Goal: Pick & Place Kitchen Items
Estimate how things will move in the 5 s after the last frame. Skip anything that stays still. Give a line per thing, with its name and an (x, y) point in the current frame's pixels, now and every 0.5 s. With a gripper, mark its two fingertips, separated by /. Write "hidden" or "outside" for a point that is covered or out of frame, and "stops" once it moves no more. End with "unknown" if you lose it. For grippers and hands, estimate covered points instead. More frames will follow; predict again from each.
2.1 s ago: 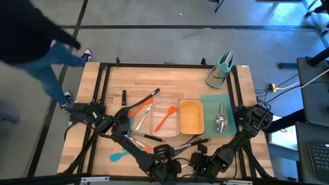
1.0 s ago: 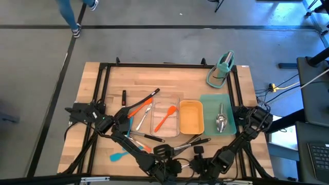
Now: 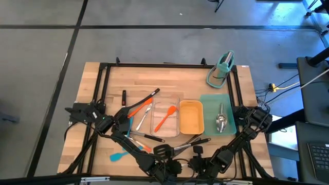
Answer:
robot's left gripper: (182, 168)/(182, 169) (182, 166)/(182, 169) (181, 166)/(180, 171) (183, 163)/(183, 168) (182, 161)/(181, 166) (183, 161)/(182, 166) (181, 156)/(180, 161) (180, 157)/(179, 161) (183, 162)/(181, 167) (176, 166)/(175, 170) (185, 170)/(183, 174)
robot's right gripper: (190, 166)/(190, 163) (189, 167)/(189, 164) (190, 168)/(190, 166) (189, 168)/(189, 166) (190, 168)/(189, 166) (187, 165)/(187, 163) (187, 164)/(187, 162) (187, 164)/(187, 163) (187, 169)/(187, 167) (193, 170)/(193, 168) (193, 177)/(192, 166)

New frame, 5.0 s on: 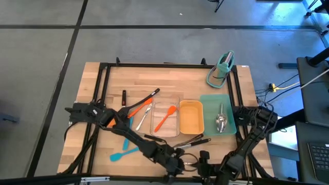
black slotted spatula with steel neck: (180, 147) (180, 147) (181, 148) (181, 148) (181, 148) (181, 148) (181, 147) (181, 147) (180, 146) (180, 146) (181, 140)
clear plastic container: (165, 116) (165, 116) (165, 116) (165, 116) (165, 116) (165, 116) (165, 115) (165, 114) (164, 113) (164, 110) (164, 108)
robot's left gripper: (185, 170)/(183, 174) (184, 163)/(183, 167) (183, 160)/(182, 164) (182, 164)/(181, 168) (182, 162)/(180, 168) (177, 156)/(177, 162) (179, 154)/(178, 160) (180, 146)/(179, 152) (182, 147)/(181, 153) (178, 144)/(177, 149) (179, 146)/(178, 149)
robot's right gripper: (193, 177)/(192, 166) (192, 175)/(193, 164) (193, 168)/(195, 158) (192, 166)/(193, 156) (191, 166)/(192, 156) (191, 166)/(192, 156) (191, 166)/(192, 156) (192, 168)/(193, 158) (194, 170)/(194, 160) stops

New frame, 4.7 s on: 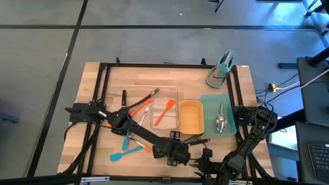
black slotted spatula with steel neck: (180, 146) (183, 137) (185, 128) (179, 128) (170, 132) (162, 135) (162, 148) (163, 161) (167, 164) (169, 161) (172, 147)
robot's left gripper: (178, 145)/(177, 150) (180, 142)/(180, 145) (179, 127)/(181, 129) (170, 101)/(172, 103) (166, 109)/(169, 111) (161, 132)/(163, 134) (155, 147)/(156, 150) (160, 158)/(161, 161) (162, 158)/(163, 161) (165, 157)/(166, 160) (161, 154)/(164, 159)
robot's right gripper: (194, 172)/(195, 162) (194, 173)/(195, 163) (194, 174)/(195, 163) (194, 174)/(194, 164) (189, 158)/(192, 150) (180, 139)/(185, 131) (175, 159)/(176, 147) (175, 170)/(174, 157) (175, 173)/(173, 162) (174, 168)/(174, 164) (176, 153)/(176, 149)

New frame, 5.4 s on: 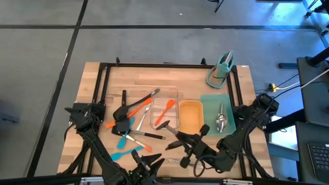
black slotted spatula with steel neck: (175, 132) (178, 132) (178, 135) (178, 138) (177, 141) (173, 144) (173, 132) (173, 121) (173, 119) (173, 117) (172, 115)
robot's left gripper: (162, 154)/(164, 158) (170, 161)/(170, 161) outside outside outside (149, 146)/(148, 146) (147, 126)/(147, 126) (149, 122)/(149, 122) (153, 113)/(153, 113) (164, 108)/(162, 111) (176, 106)/(170, 112)
robot's right gripper: (176, 135)/(178, 131) (180, 136)/(183, 133) (180, 144)/(182, 140) (183, 149)/(185, 145) (185, 153)/(186, 149) (175, 159)/(175, 156) (169, 135)/(167, 132) (173, 124)/(171, 121) (190, 132)/(187, 130) (179, 122)/(176, 120) (176, 117)/(173, 115)

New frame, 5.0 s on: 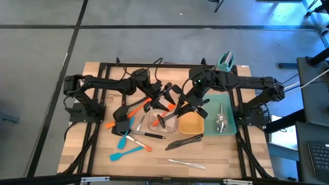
black slotted spatula with steel neck: (172, 115) (173, 113) (174, 111) (174, 110) (171, 109) (168, 108) stops
robot's left gripper: (176, 106)/(170, 112) (176, 111)/(171, 115) (176, 112)/(173, 115) (176, 112)/(175, 113) (181, 106)/(180, 108) (172, 103)/(172, 105) (171, 104)/(171, 105) (172, 105)/(172, 106) (172, 106)/(172, 107) (169, 109)/(170, 110) (169, 110)/(169, 111)
robot's right gripper: (176, 117)/(173, 115) (176, 114)/(173, 112) (175, 114)/(173, 111) (172, 110)/(168, 104) (175, 102)/(172, 91) (181, 114)/(177, 104) (178, 123)/(174, 114) (175, 117)/(172, 108) (177, 118)/(174, 109) (175, 116)/(174, 107) (175, 120)/(173, 112)

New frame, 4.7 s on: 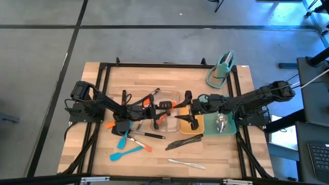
black slotted spatula with steel neck: (166, 108) (166, 109) (163, 112) (163, 115) (162, 118) (162, 119) stops
robot's left gripper: (169, 109)/(169, 111) (169, 109)/(169, 112) (167, 111)/(167, 115) (166, 113)/(167, 118) (161, 116)/(161, 123) (155, 115)/(154, 122) (156, 133)/(154, 142) (157, 151)/(156, 160) (173, 161)/(171, 170) (171, 160)/(171, 169) (173, 156)/(173, 164)
robot's right gripper: (174, 117)/(172, 108) (175, 122)/(173, 113) (175, 122)/(173, 113) (175, 122)/(173, 113) (176, 123)/(173, 114) (176, 123)/(173, 115) (190, 141)/(183, 133) (188, 150)/(184, 142) (190, 157)/(188, 148) (191, 171)/(188, 162) (190, 174)/(188, 165)

